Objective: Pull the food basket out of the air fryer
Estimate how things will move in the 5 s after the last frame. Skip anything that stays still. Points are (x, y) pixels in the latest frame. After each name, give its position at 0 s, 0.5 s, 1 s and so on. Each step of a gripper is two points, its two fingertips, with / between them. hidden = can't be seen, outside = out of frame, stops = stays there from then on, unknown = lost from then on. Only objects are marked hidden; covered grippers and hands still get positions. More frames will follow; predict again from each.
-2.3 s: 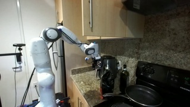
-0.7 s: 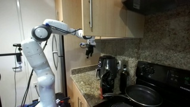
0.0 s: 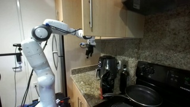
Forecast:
gripper: (88, 58)/(91, 56) (90, 62)/(93, 60) (91, 66)/(94, 63) (95, 68)/(97, 65) (98, 71)/(99, 67) (97, 70)/(98, 67) stops

